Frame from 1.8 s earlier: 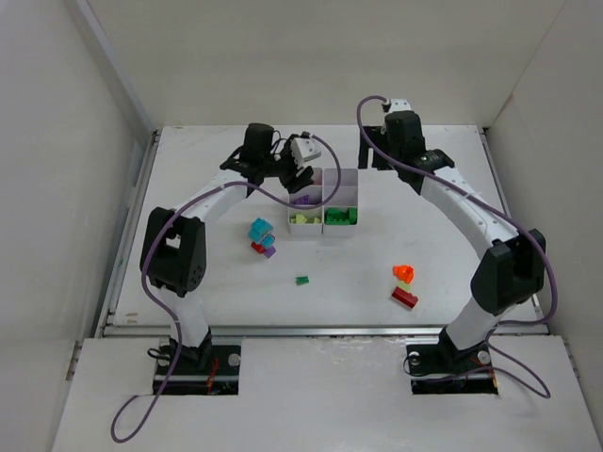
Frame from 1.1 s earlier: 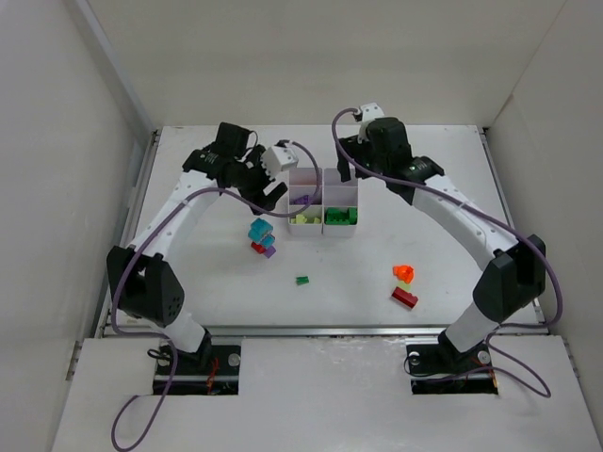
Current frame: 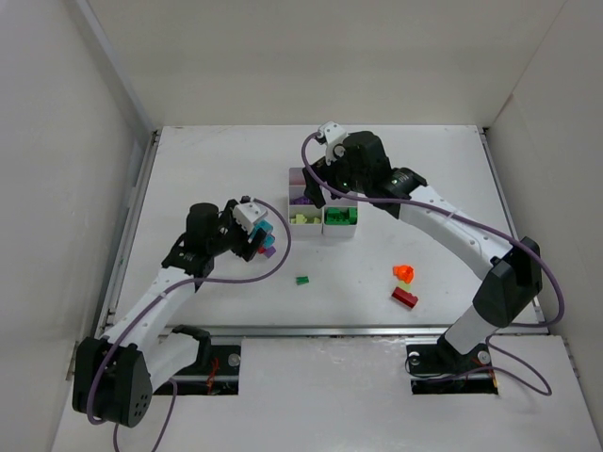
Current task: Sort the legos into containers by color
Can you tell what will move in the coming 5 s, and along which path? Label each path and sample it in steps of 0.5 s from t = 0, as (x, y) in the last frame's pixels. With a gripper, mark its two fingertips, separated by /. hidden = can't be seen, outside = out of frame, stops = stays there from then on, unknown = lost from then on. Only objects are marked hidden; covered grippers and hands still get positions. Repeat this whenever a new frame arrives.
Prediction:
small teal brick: (255, 234) hidden hidden (280, 229) (278, 227) (278, 225) (281, 203) (333, 176) hidden hidden hidden
rounded teal brick: (262, 227) (263, 227) (265, 230) (280, 234) (283, 234) (284, 232) (278, 232) (273, 222) (272, 219) (272, 219) (271, 212)
rectangular teal brick: (267, 240) (267, 240) (267, 243) (280, 247) (284, 247) (285, 245) (280, 246) (276, 238) (276, 235) (276, 235) (276, 226)
red flower-shaped brick: (261, 246) (261, 246) (263, 247) (282, 248) (286, 248) (288, 246) (282, 248) (276, 239) (275, 237) (275, 237) (276, 229)
purple brick: (269, 251) (269, 251) (268, 253) (284, 257) (289, 258) (290, 256) (284, 258) (280, 250) (280, 247) (280, 246) hidden
robot's left gripper: (248, 222)/(264, 239) (251, 224)/(262, 237) (254, 228)/(260, 236) (277, 224)/(277, 235) (278, 226)/(278, 237) (278, 225)/(278, 235) (272, 227)/(274, 237) (266, 219)/(269, 228) stops
robot's right gripper: (305, 193)/(330, 174) (305, 193)/(330, 174) (303, 198)/(325, 177) (292, 223)/(298, 194) (282, 237)/(283, 214) (280, 231)/(281, 220) (281, 208)/(285, 199) (333, 180)/(342, 177) (334, 188)/(344, 186) (324, 184)/(351, 178) (309, 211)/(322, 182)

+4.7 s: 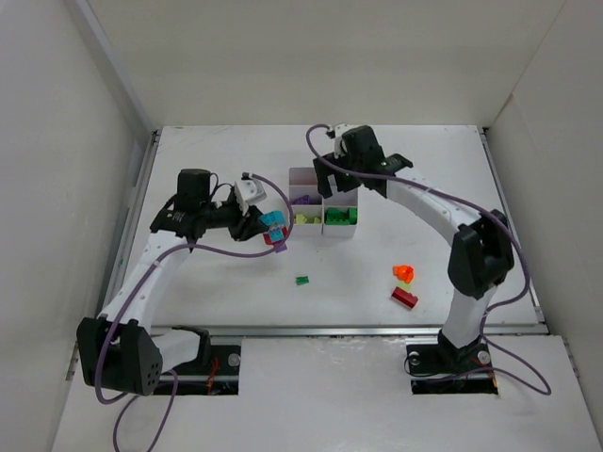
rounded teal brick: (272, 219) (270, 208) (268, 196) (266, 187) (266, 183) (264, 180) (261, 167) (249, 162) (241, 160) (245, 160) (250, 160)
rectangular teal brick: (276, 234) (275, 222) (275, 209) (274, 199) (273, 194) (274, 190) (274, 180) (262, 173) (254, 171) (258, 171) (262, 171)
red flower-shaped brick: (275, 236) (276, 225) (277, 215) (278, 205) (277, 200) (281, 200) (293, 213) (282, 234) (283, 267) stops
purple brick: (280, 246) hidden hidden hidden (285, 214) hidden hidden hidden (296, 266) stops
robot's left gripper: (265, 217)/(269, 226) (269, 221)/(271, 231) (267, 206)/(271, 215) (257, 190)/(265, 194) (257, 188)/(265, 192) (257, 188)/(265, 191) (253, 172)/(261, 176) (238, 166)/(248, 170) (231, 167)/(241, 170) (236, 169)/(246, 173) (240, 163)/(250, 168)
robot's right gripper: (319, 190)/(346, 179) (300, 224)/(307, 195) (292, 232)/(301, 205) (267, 216)/(288, 193) (266, 214)/(289, 193) (269, 212)/(285, 196) (286, 227)/(302, 211) (281, 256)/(290, 239) (284, 273)/(295, 247) (283, 201)/(304, 181) (272, 184)/(285, 182)

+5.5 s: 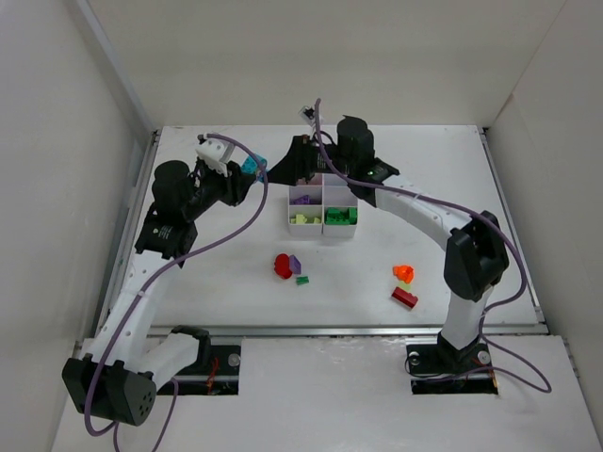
rounded teal brick: (253, 165) (255, 164) (255, 163) (257, 161) (253, 172) (251, 179) (251, 180) stops
rectangular teal brick: (264, 177) (265, 176) (266, 181) (283, 188) (332, 173) (341, 175) (344, 176) (343, 176) (341, 176) (339, 178) (339, 182)
robot's left gripper: (244, 169)/(253, 174) (246, 169)/(255, 174) (245, 171)/(255, 176) (248, 165)/(257, 170) (245, 177)/(254, 180) (243, 186)/(252, 190) (243, 186)/(252, 190) (242, 186)/(252, 189) (242, 189)/(251, 193) stops
robot's right gripper: (263, 178)/(270, 174) (261, 176)/(266, 174) (263, 175)/(265, 175) (282, 191)/(286, 191) (333, 177)/(340, 176) (343, 182)/(350, 180) (345, 182)/(353, 181) (347, 178)/(354, 178) (339, 178)/(345, 181) stops

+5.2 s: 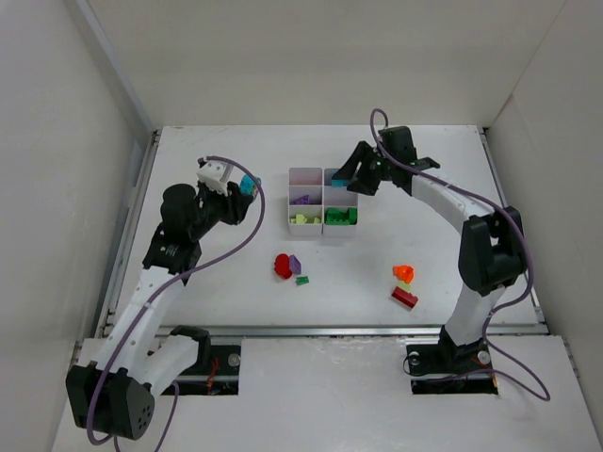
rounded teal brick: (250, 185) (268, 192) (285, 206) (291, 210) (305, 187) hidden hidden hidden (334, 181) stops
robot's left gripper: (241, 191)/(251, 195) (254, 194)/(262, 199) (280, 212)/(283, 222) (282, 210)/(285, 220) (275, 193)/(287, 227) (254, 185)/(277, 212) (252, 194)/(275, 220) (253, 194)/(275, 220) (253, 203)/(274, 231) (221, 206)/(253, 219) (218, 212)/(251, 227)
robot's right gripper: (333, 177)/(347, 187) (319, 176)/(342, 176) (297, 217)/(298, 183) (292, 222)/(291, 209) (296, 211)/(297, 199) (330, 184)/(335, 174) (339, 179)/(344, 168) (341, 187)/(348, 170) (338, 179)/(354, 155) (317, 219)/(348, 201) (292, 279)/(304, 248)

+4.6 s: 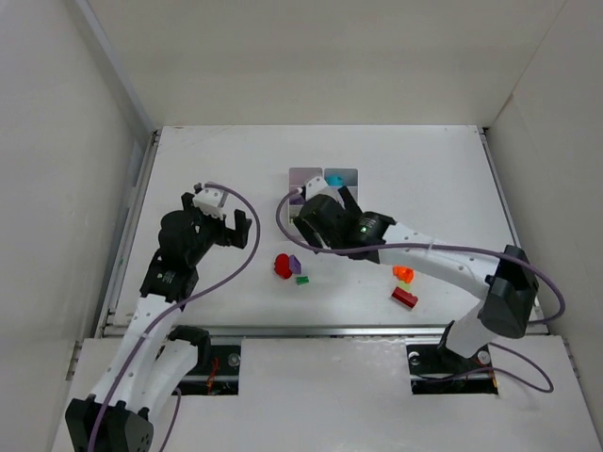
red flower-shaped brick: (283, 266) (283, 266) (282, 266) (280, 267) (277, 250) (269, 231) (259, 229) (258, 230) hidden (244, 215) (247, 210)
purple brick: (295, 264) hidden hidden hidden hidden (280, 238) (270, 236) (274, 234) (287, 222) (304, 206) hidden
robot's left gripper: (216, 207)/(250, 219) (219, 214)/(252, 229) (213, 212)/(247, 227) (212, 213)/(246, 228) (222, 217)/(249, 240) (241, 206)/(248, 242) (257, 215)/(254, 241) (257, 222)/(256, 234) (243, 218)/(246, 229) (238, 214)/(245, 222) (242, 207)/(250, 213)
robot's right gripper: (317, 232)/(346, 214) (291, 285)/(298, 253) (290, 278)/(292, 252) (289, 272)/(290, 261) (293, 251)/(296, 241) (280, 240)/(283, 230) (269, 233)/(272, 225) (267, 232)/(270, 224) (283, 225)/(288, 219) (309, 193)/(319, 191) (314, 190)/(326, 189)

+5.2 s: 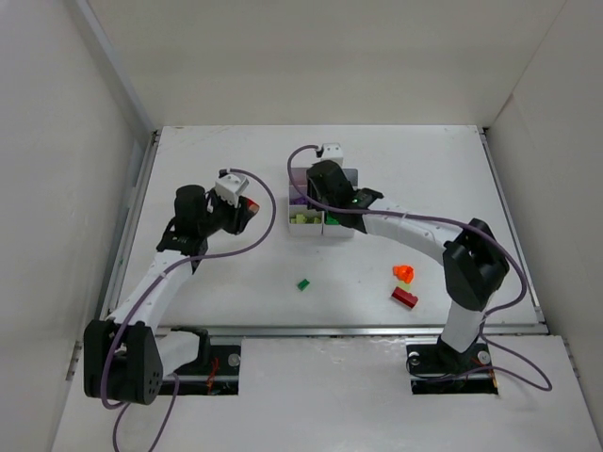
red flower-shaped brick: (249, 206) (249, 202) (249, 199) (258, 194) (276, 185) (293, 173) (295, 171) stops
robot's left gripper: (244, 206)/(252, 211) (244, 201)/(252, 206) (244, 198)/(252, 203) (246, 198)/(255, 204) (270, 182)/(277, 189) (289, 170)/(295, 177) (290, 169)/(296, 176) (290, 169)/(296, 176) (289, 167)/(295, 174) (290, 165)/(294, 174) (296, 170)/(297, 180)
robot's right gripper: (311, 194)/(322, 193) (309, 185)/(320, 184) (303, 192)/(315, 191) (300, 179)/(333, 176) (355, 147)/(388, 150) (363, 162)/(395, 164) (372, 165)/(404, 168) (375, 167)/(407, 171) stops

